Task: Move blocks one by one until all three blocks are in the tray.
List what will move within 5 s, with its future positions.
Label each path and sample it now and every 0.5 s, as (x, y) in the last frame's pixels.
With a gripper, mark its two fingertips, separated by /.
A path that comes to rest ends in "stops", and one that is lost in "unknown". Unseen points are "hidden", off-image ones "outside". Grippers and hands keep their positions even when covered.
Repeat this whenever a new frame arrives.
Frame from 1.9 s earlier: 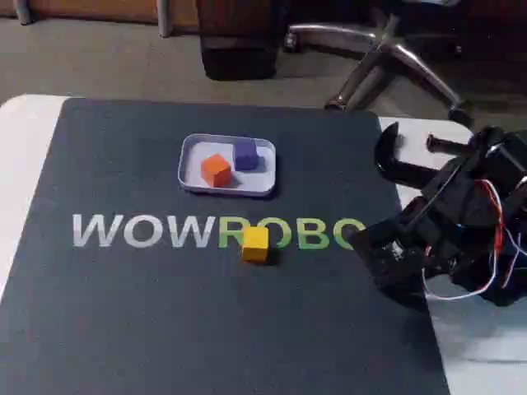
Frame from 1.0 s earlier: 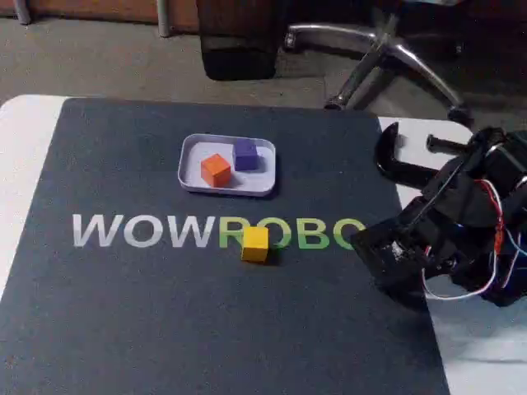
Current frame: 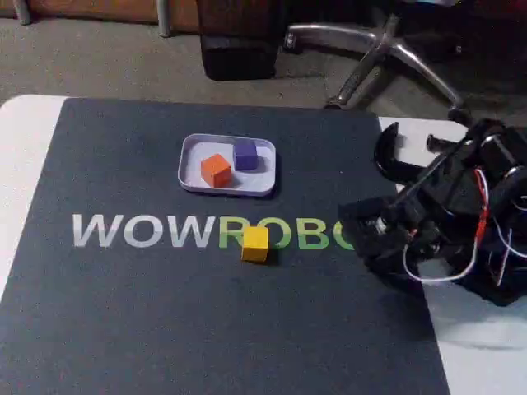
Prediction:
yellow cube: (255, 244) (255, 244) (255, 244) (255, 244) (255, 244) (255, 244) (255, 244) (255, 244) (255, 243) (255, 238) (251, 220)
gripper: (371, 268)/(371, 268) (358, 241)/(358, 241) (385, 188)/(386, 191) (346, 185)/(349, 199) (303, 200)/(303, 225) (280, 204)/(277, 233) (267, 221)/(268, 255) (247, 220)/(246, 254) (248, 215)/(248, 249) (251, 219)/(251, 253) (246, 223)/(246, 240)

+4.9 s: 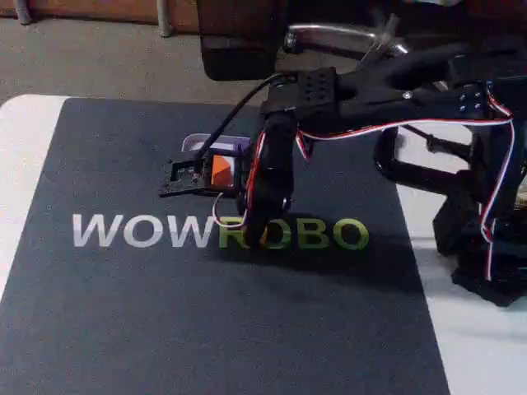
yellow cube: (254, 231) (239, 177) (227, 130) (228, 124) (214, 141) (205, 152) stops
gripper: (248, 224)/(248, 244) (240, 186)/(236, 203) (222, 127)/(212, 139) (224, 121)/(215, 131) (224, 121)/(206, 145) (225, 131)/(207, 162) (217, 128)/(200, 166) (219, 159)/(211, 207) (302, 223)/(318, 267) (342, 244)/(343, 246) (363, 231)/(363, 231)

